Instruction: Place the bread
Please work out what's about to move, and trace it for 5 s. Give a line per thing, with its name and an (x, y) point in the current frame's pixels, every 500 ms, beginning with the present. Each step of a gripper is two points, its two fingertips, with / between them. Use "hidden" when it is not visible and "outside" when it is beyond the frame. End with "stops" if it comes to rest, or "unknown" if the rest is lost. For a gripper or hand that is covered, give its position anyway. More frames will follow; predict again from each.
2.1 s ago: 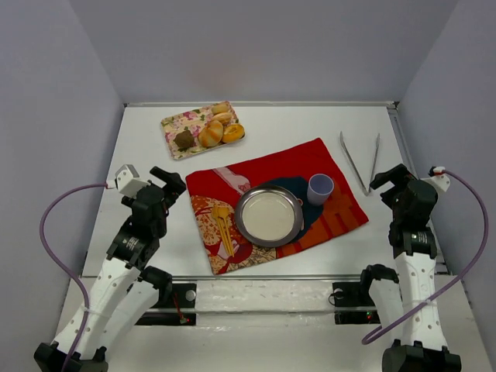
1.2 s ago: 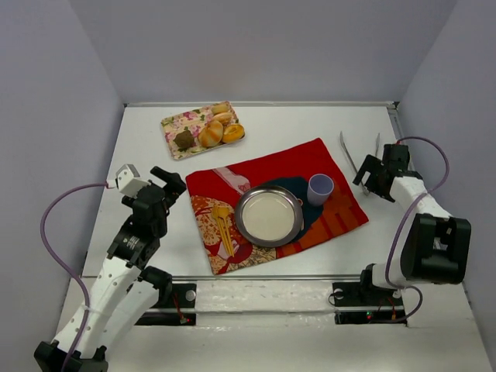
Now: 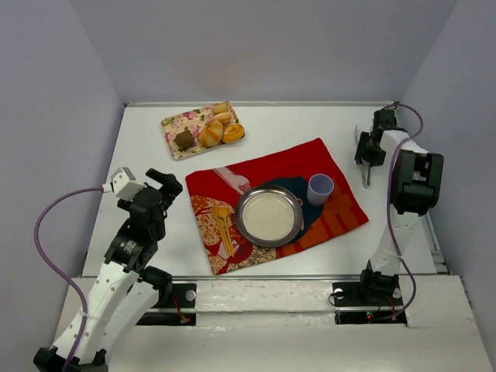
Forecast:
metal tongs: (366, 156) (352, 148) (305, 130) (248, 137) (233, 129) (228, 136) (226, 139) (230, 133) (254, 135) (292, 194) (294, 219)
round striped bread roll: (211, 134) (211, 134) (211, 134) (211, 134) (211, 134) (210, 134) (208, 135) (210, 128) (227, 124) (257, 179) (261, 215)
robot's right gripper: (358, 162)/(370, 165) (362, 152)/(369, 154) (302, 140)/(309, 139) (245, 142)/(255, 142) (232, 133)/(245, 134) (226, 143)/(240, 144) (223, 143)/(232, 144) (226, 144)/(233, 144) (251, 129)/(258, 128) (295, 201)/(300, 201) (293, 225)/(299, 226)

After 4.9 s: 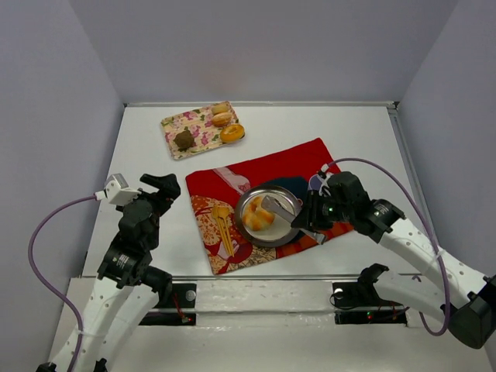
metal tongs: (291, 219) (299, 218) (300, 190) (277, 164) (250, 143) (243, 137) (242, 140) (242, 140) (249, 130) (276, 160) (292, 194)
orange bagel: (233, 133) (233, 133) (233, 133) (233, 133) (233, 133) (231, 133) (226, 134) (225, 133) (226, 118) (246, 147) (261, 184)
robot's right gripper: (291, 224)/(297, 225) (296, 222)/(308, 225) (297, 194)/(310, 195) (270, 163)/(283, 165) (246, 144)/(258, 147) (240, 140)/(252, 144) (239, 145)/(246, 147) (238, 145)/(245, 148) (247, 133)/(254, 135) (269, 164)/(276, 165) (291, 203)/(297, 204)

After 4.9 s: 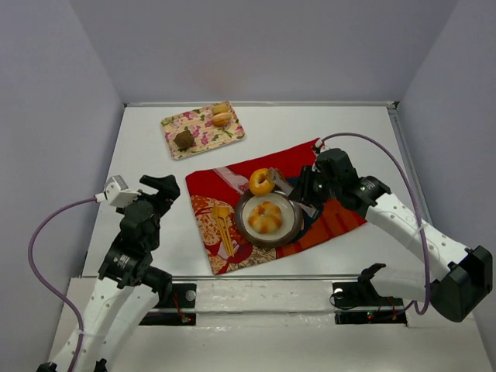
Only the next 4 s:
metal tongs: (291, 192) (292, 200) (292, 203) (294, 195) (299, 179) (317, 148) (352, 138) (366, 157) (368, 158)
orange bagel: (262, 181) (259, 192) (258, 198) stops
robot's right gripper: (289, 196)/(295, 197) (292, 207)/(298, 207) (289, 210)/(297, 210) (290, 202)/(303, 202) (296, 183)/(309, 183) (312, 154)/(322, 156) (351, 139)/(362, 142) (361, 149)/(386, 152) (369, 139)/(397, 147)

